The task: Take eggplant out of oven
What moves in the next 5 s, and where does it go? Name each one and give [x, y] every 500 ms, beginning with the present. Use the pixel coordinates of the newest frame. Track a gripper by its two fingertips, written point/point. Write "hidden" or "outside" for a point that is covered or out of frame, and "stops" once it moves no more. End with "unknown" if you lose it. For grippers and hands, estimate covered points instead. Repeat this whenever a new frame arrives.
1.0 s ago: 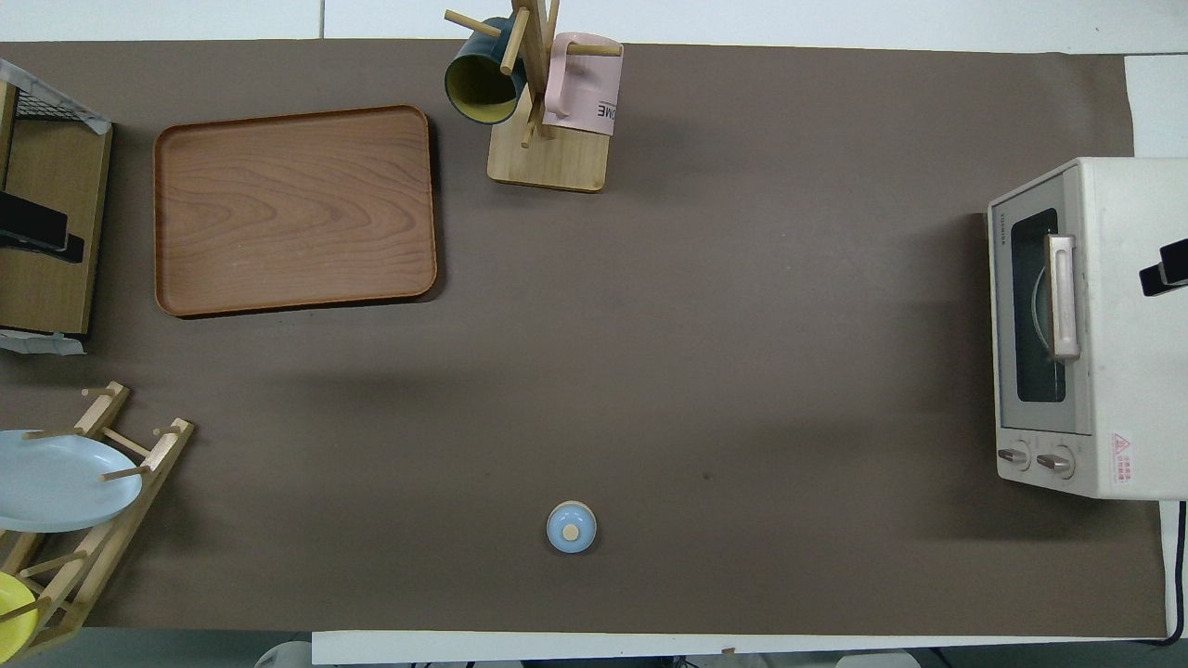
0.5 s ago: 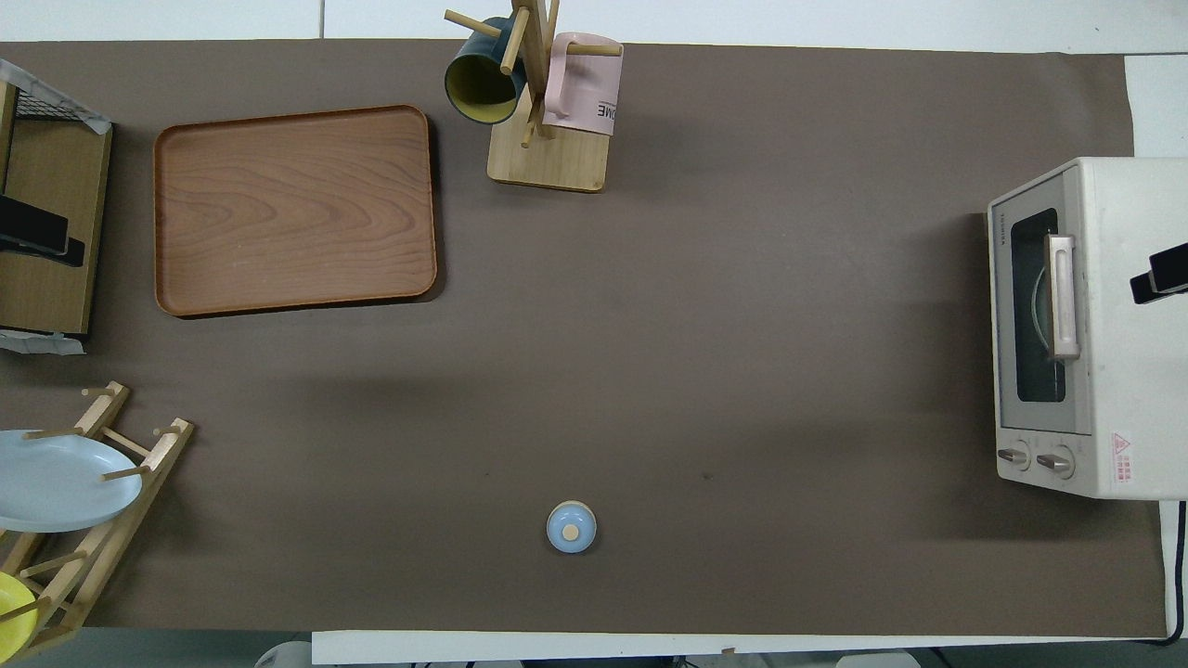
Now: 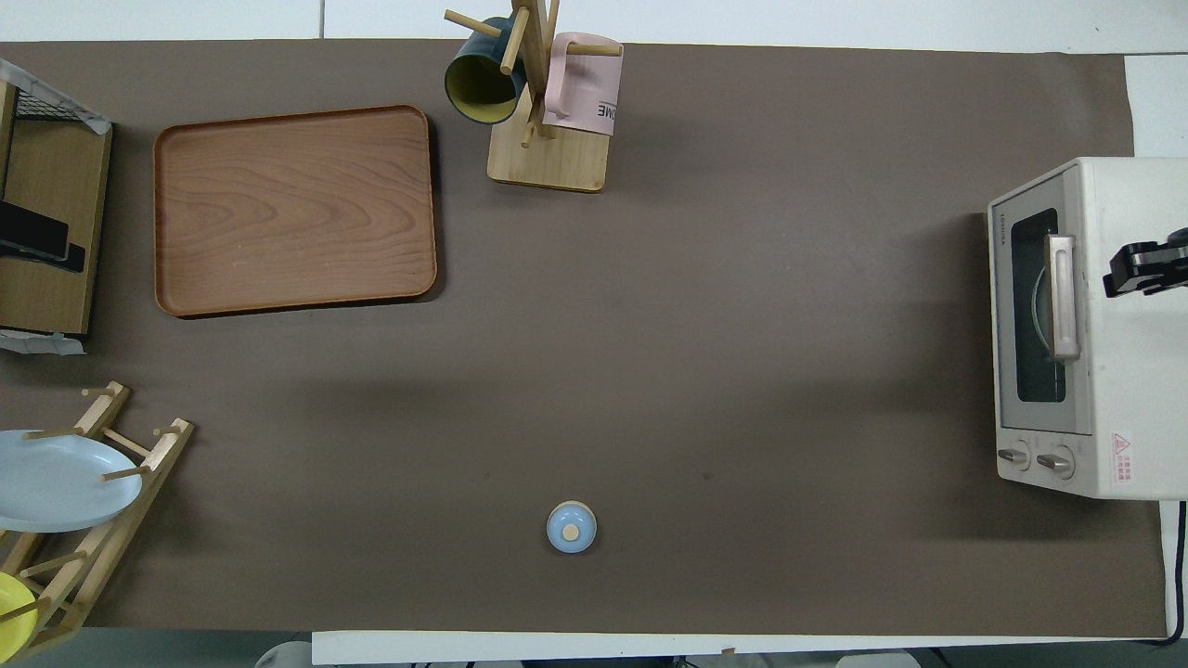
toaster oven door: [1039, 301] [1039, 301] [1039, 301] [1033, 301] [975, 306] [940, 312] stops
robot's right gripper: [1151, 285]/[1111, 288] [1070, 305]/[1069, 305] [1068, 305]/[1067, 305] [1050, 304]/[1049, 304] [934, 296]/[933, 296] [869, 290]/[868, 290] [873, 268]/[841, 268] [940, 292]/[900, 294] [981, 303]/[941, 306] [969, 310]/[962, 311] [890, 306]/[889, 306]

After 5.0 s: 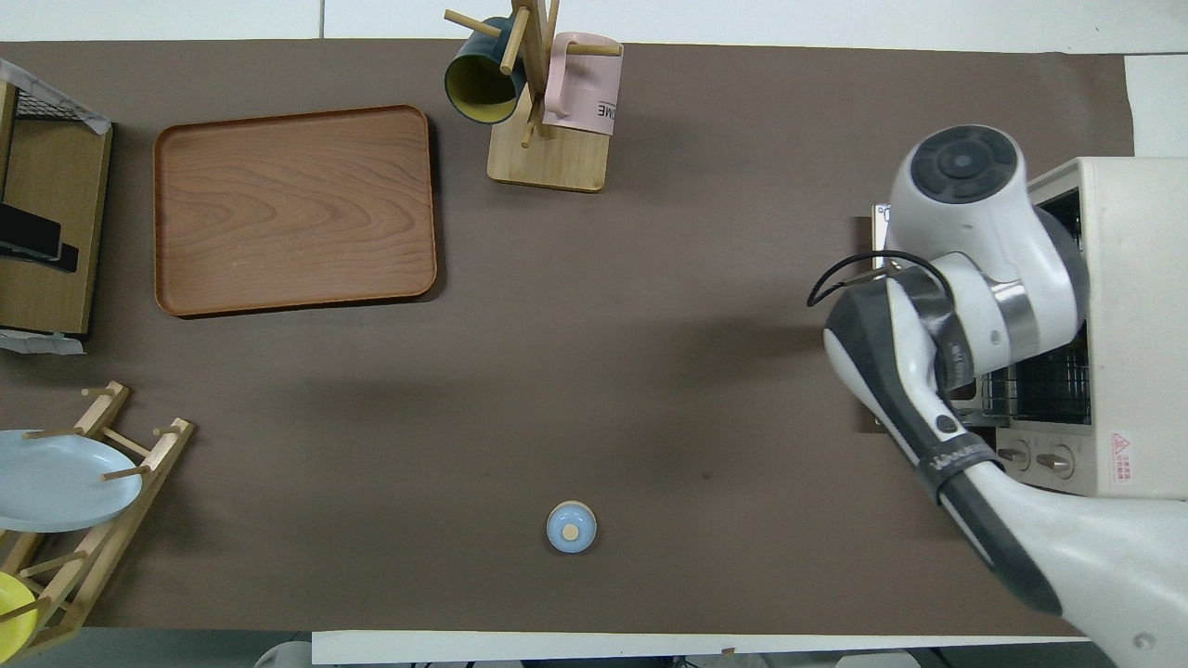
toaster oven door: [936, 315] [936, 315] [936, 315] [936, 315] [936, 315] [936, 315] [936, 315] [937, 314] [962, 309] [1037, 301] [1039, 301]
light green plate: hidden [759, 308] [658, 330] [594, 344] stops
dark purple eggplant: hidden [811, 310] [709, 335] [645, 352] [639, 354] [639, 354] [639, 354] [633, 356] [604, 351] [501, 331] [339, 255]
robot's left gripper: [64, 259]/outside [58, 273]/outside [84, 329]/outside [113, 325]/[19, 339] [288, 311]/[208, 321] [595, 331]/[528, 347] [645, 314]/[588, 330] [630, 317]/[604, 324] [625, 316]/[600, 324] [507, 285]/[479, 292] [342, 214]/[314, 217]
robot's right gripper: [906, 307]/[904, 307] [733, 314]/[732, 314] [568, 334]/[567, 334] [523, 338]/[510, 338] [670, 244]/[637, 241] [799, 287]/[798, 287] [848, 312]/[847, 312] [867, 313]/[866, 313] [899, 306]/[897, 306] [1051, 295]/[1049, 296] [1101, 286]/[1053, 294]

